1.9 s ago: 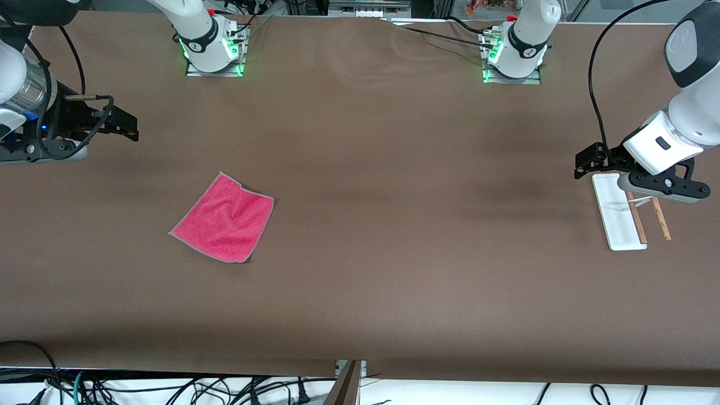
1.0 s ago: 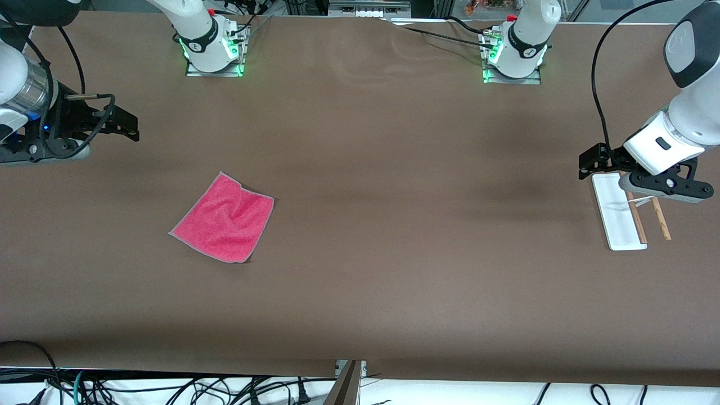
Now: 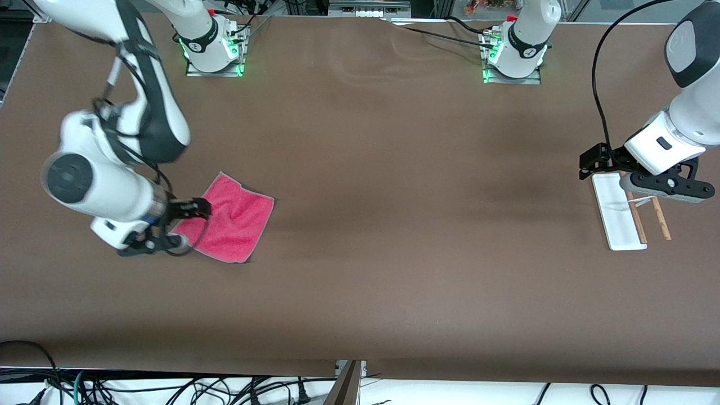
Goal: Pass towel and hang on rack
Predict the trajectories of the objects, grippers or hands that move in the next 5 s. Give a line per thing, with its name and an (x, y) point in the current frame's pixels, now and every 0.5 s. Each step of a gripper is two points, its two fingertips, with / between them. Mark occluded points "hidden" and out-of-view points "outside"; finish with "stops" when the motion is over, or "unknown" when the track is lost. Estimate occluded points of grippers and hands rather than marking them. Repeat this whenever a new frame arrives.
pink and grey towel: (224, 218) (224, 218) (224, 218) (224, 218) (225, 217) (233, 213) (257, 213) (295, 182) (313, 146) (338, 136) (363, 126)
robot's left gripper: (582, 175)/(625, 184) (582, 176)/(625, 184) (587, 175)/(630, 182) (589, 180)/(631, 187) (589, 180)/(631, 187) (589, 179)/(631, 187) (587, 179)/(630, 187) (585, 179)/(628, 187) (573, 178)/(615, 187) (509, 156)/(543, 175) (472, 138)/(494, 168)
robot's right gripper: (171, 221)/(206, 216) (220, 245)/(248, 227) (225, 270)/(246, 245) (226, 276)/(242, 254) (239, 262)/(241, 260) (240, 245)/(240, 245) (262, 205)/(262, 205) (280, 157)/(281, 157) (317, 113)/(317, 113) (364, 96)/(364, 96) (393, 83)/(393, 83)

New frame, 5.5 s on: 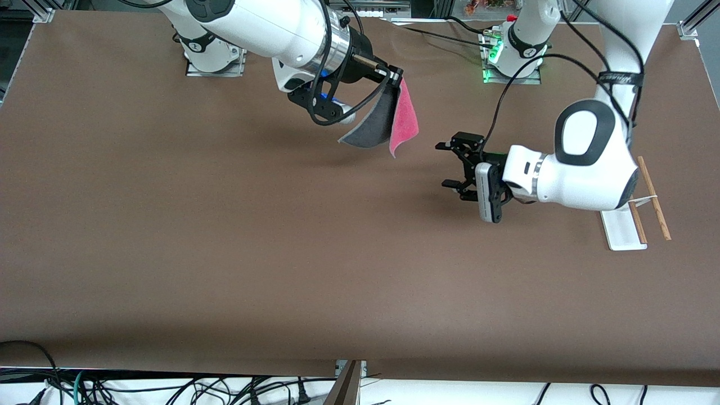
pink and grey towel: (386, 117) (387, 116) (386, 116) (385, 117) (381, 122) (380, 122) (385, 129) (388, 163) (401, 187) (449, 197) (519, 201)
robot's left gripper: (437, 146)/(443, 180) (414, 134)/(409, 166) (405, 136)/(391, 166) (401, 133)/(384, 160) (392, 134)/(381, 151) (387, 144)/(387, 144) (388, 144)/(388, 144) (389, 144)/(388, 144) (412, 157)/(412, 158) (479, 178)/(479, 178) (554, 179)/(554, 180)
robot's right gripper: (398, 82)/(398, 82) (398, 82)/(398, 82) (398, 82)/(398, 82) (397, 83)/(398, 83) (396, 90)/(396, 91) (396, 92)/(396, 92) (395, 92)/(397, 92) (365, 95)/(391, 111) (279, 138)/(313, 155) (174, 168)/(212, 171) (100, 141)/(143, 139)

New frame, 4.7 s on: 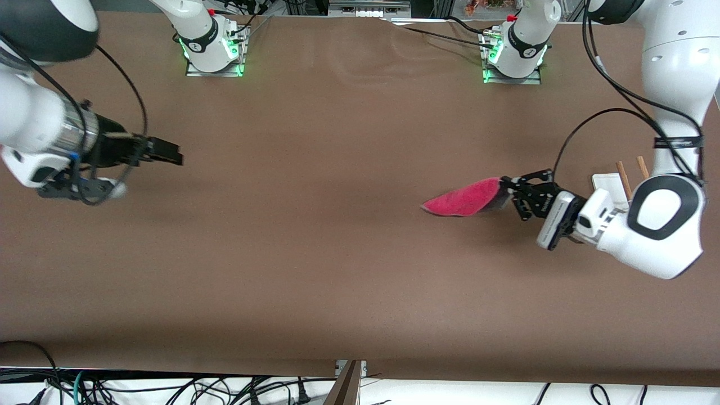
pink and grey towel: (468, 199) (543, 202) (596, 203) (634, 207) (648, 208) (647, 208) (643, 209) (638, 210) stops
robot's left gripper: (502, 178)/(502, 179) (579, 181)/(579, 182) (637, 184)/(637, 185) (693, 192)/(693, 193) (715, 194)/(716, 194) (711, 198)/(711, 198) (701, 200)/(705, 205) (705, 192)/outside outside (641, 217)/(663, 255) (602, 200)/(623, 240)
robot's right gripper: (141, 162)/(180, 161) (98, 139)/(141, 136) (95, 142)/(139, 139) (88, 144)/(134, 141) stops

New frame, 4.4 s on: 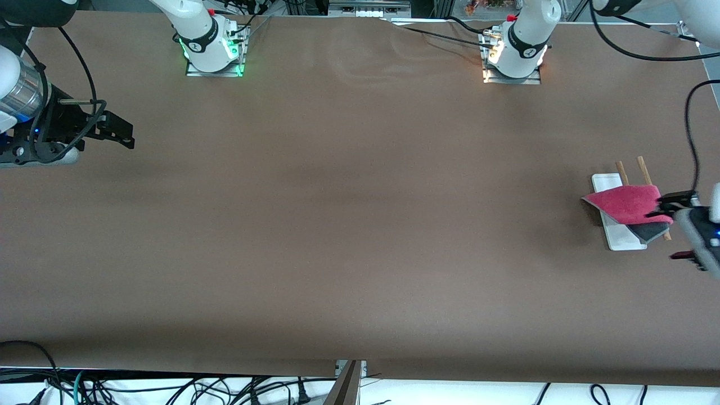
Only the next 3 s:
robot's left gripper: (651, 216)/(675, 254) (600, 203)/(619, 244) (599, 168)/(631, 197) (590, 160)/(635, 168) (615, 140)/(662, 145) stops

